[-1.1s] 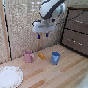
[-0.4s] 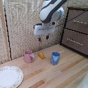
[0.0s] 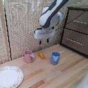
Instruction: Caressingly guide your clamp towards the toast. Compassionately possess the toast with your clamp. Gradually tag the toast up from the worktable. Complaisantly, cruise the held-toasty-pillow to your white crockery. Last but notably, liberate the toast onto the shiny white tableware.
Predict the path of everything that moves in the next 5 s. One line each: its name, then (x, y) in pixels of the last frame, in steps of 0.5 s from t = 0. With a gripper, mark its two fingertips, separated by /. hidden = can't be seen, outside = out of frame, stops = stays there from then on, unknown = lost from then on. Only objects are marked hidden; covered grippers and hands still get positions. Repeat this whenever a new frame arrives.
golden toast: (42, 56) (42, 56) (42, 56) (42, 56) (42, 55) (42, 51) (42, 46) (41, 40) (36, 44) (28, 51) (18, 57)
gripper: (48, 42)/(41, 43) (47, 47)/(41, 48) (46, 51)/(40, 52) (46, 55)/(40, 57) (45, 56)/(41, 57) (45, 51)/(41, 52) (45, 43)/(40, 43) (44, 40)/(39, 41) (40, 43)/(34, 43) (31, 50)/(25, 51) (20, 56)/(14, 58)

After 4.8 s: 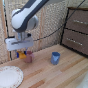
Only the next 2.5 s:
golden toast: (22, 55) (12, 59) (10, 66) (9, 73) (8, 74) (7, 75)
gripper: (25, 54)/(19, 55) (14, 59)/(7, 60) (11, 66)/(4, 68) (9, 75)/(2, 77) (8, 75)/outside (13, 63)/(1, 66)

